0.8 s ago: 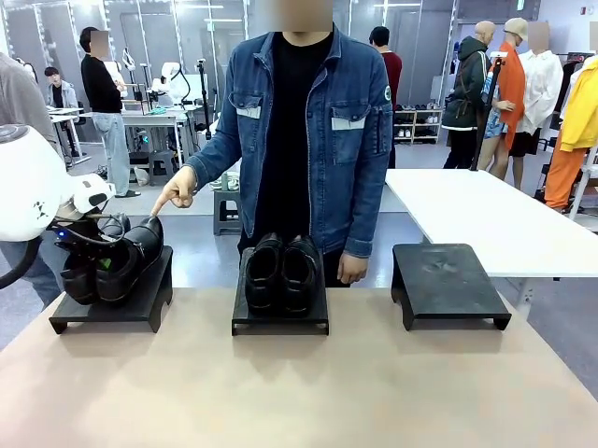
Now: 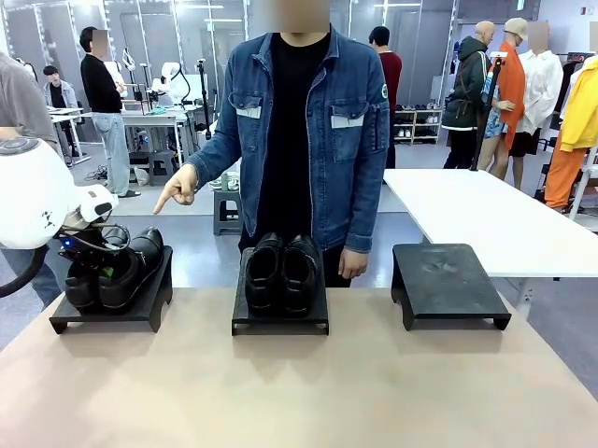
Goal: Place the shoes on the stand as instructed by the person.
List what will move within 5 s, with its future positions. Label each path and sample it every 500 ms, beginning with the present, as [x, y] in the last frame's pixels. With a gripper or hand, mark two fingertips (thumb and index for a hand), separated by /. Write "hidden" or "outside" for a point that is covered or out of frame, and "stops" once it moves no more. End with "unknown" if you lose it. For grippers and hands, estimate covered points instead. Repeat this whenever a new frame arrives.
human hand on the left: [184, 199]/[154, 214] [200, 208]/[185, 215] [221, 231]/[214, 233] [239, 259]/[233, 260] [242, 265]/[235, 266] [241, 265]/[235, 266] [241, 264]/[234, 266] [241, 265]/[235, 267] [246, 266]/[240, 268] [249, 266]/[243, 268] [253, 265]/[247, 267]
human hand on the right: [339, 273]/[346, 278] [338, 273]/[345, 278] [339, 271]/[346, 276] [344, 269]/[351, 272] [350, 268]/[356, 270] [350, 271]/[356, 274] [350, 275]/[357, 278] [352, 278]/[358, 282] [357, 276]/[363, 279] [361, 274]/[367, 278] [364, 275]/[371, 279]
robot's left gripper: [112, 273]/[100, 272] [118, 265]/[88, 263] [118, 258]/[81, 256] [118, 259]/[81, 257] [118, 259]/[81, 257] [110, 249]/[72, 250] [15, 217]/outside outside outside stops

